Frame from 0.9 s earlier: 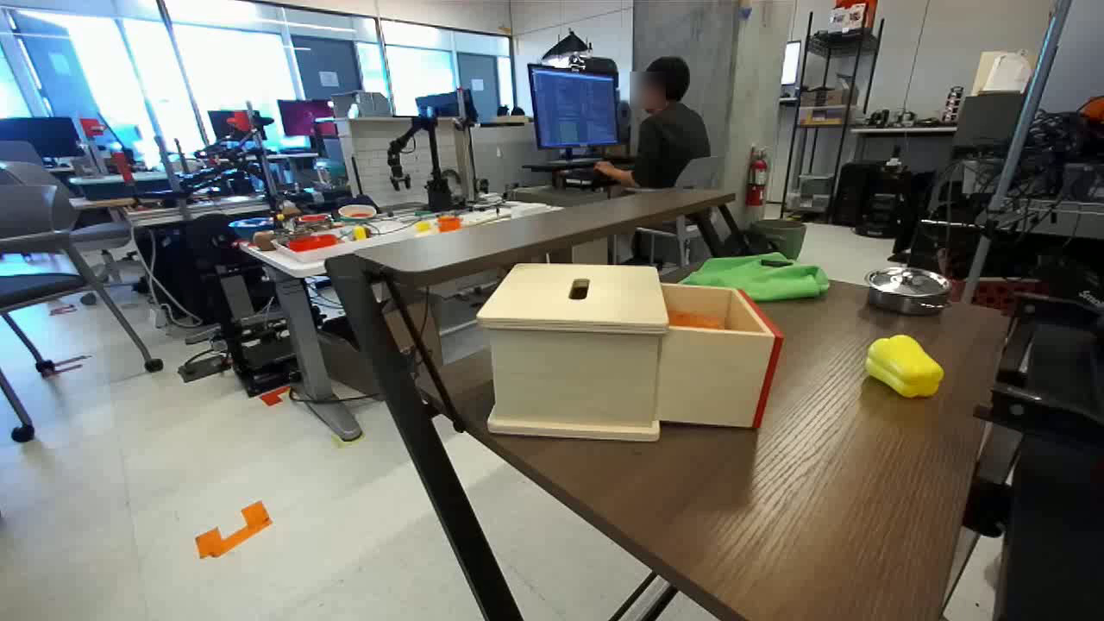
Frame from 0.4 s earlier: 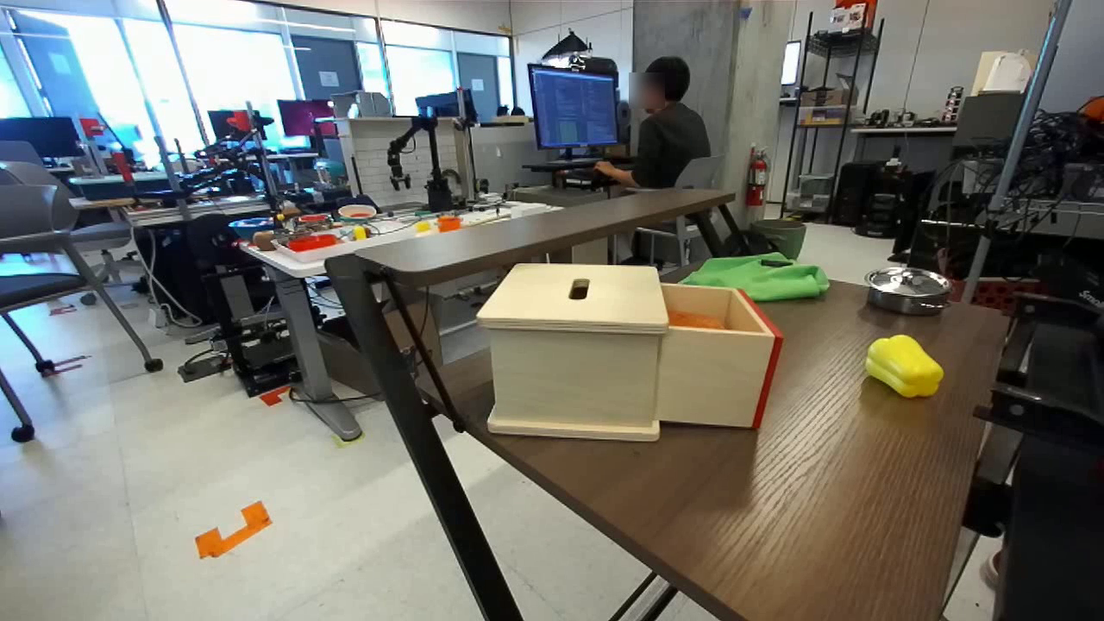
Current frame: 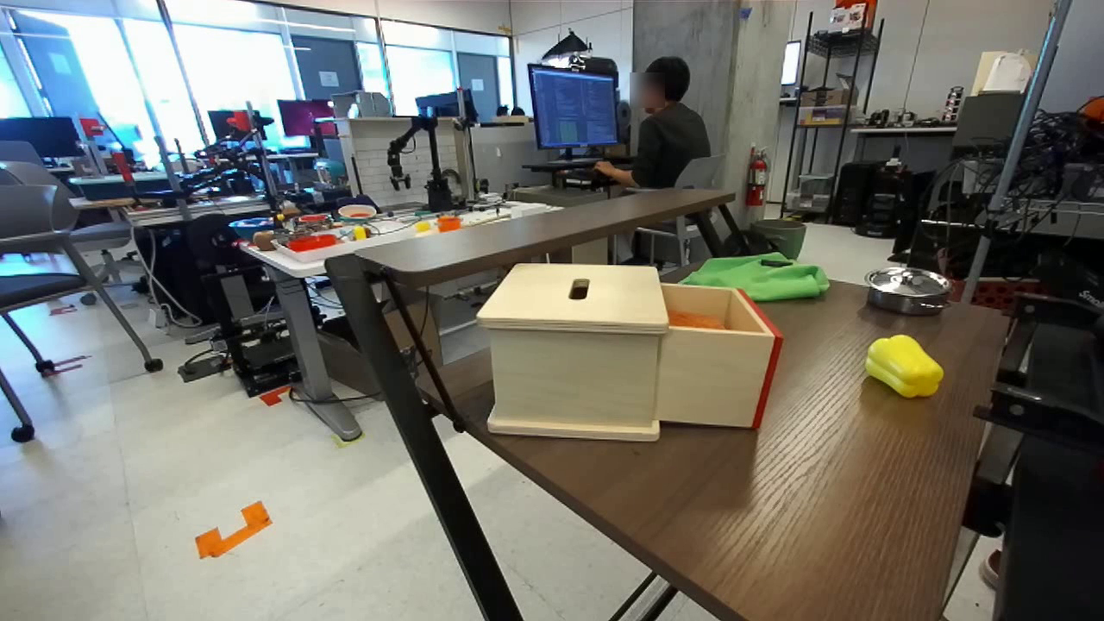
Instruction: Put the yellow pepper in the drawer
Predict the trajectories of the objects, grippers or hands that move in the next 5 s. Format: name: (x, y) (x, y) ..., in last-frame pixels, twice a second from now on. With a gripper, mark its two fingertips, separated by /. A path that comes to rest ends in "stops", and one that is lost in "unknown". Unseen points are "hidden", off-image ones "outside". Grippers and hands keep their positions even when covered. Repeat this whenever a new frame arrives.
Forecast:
yellow pepper: (904, 366) (904, 366) (904, 366) (904, 366) (904, 366) (908, 359) (912, 366) (906, 367) (900, 362) (847, 303) (771, 235)
gripper: outside (1009, 75)/(941, 91) (979, 192)/(901, 207) (1007, 272)/(924, 285) (991, 310)/(911, 324) (948, 333)/(871, 346) (925, 348)/(850, 361) (912, 366)/(867, 375) (906, 363)/(864, 369) (853, 308)/(812, 309) (776, 247)/(734, 240)

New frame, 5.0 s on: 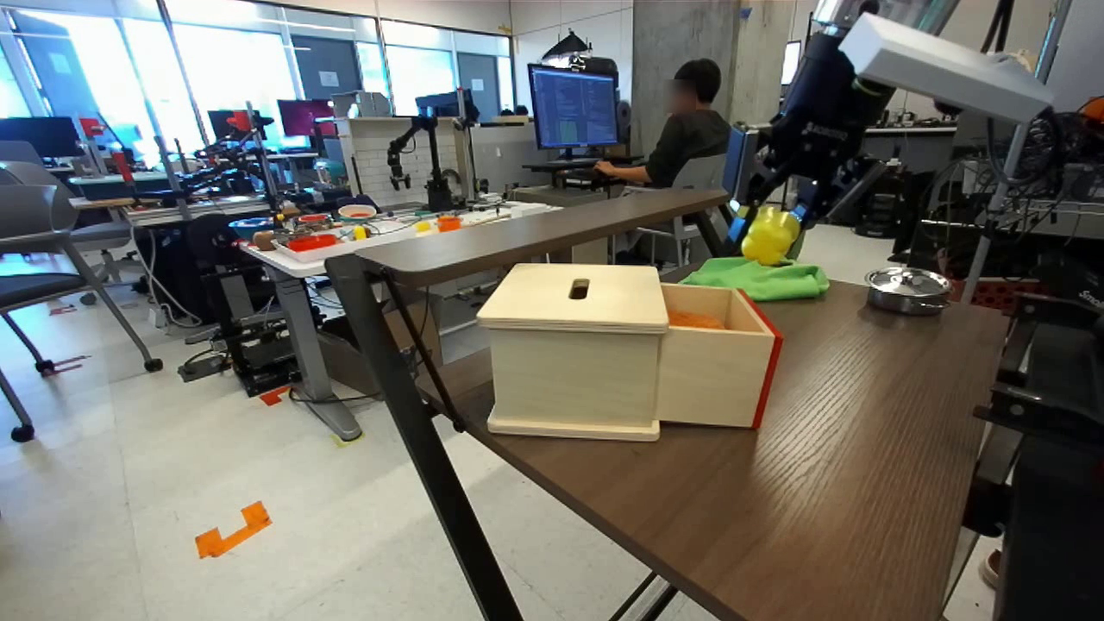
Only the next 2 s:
yellow pepper: (771, 235) (725, 233) (708, 262) (701, 280) (723, 301)
gripper: (776, 247)/(734, 240) (734, 248)/(692, 239) (718, 274)/(676, 267) (711, 291)/(669, 286) (739, 290)/(666, 285)

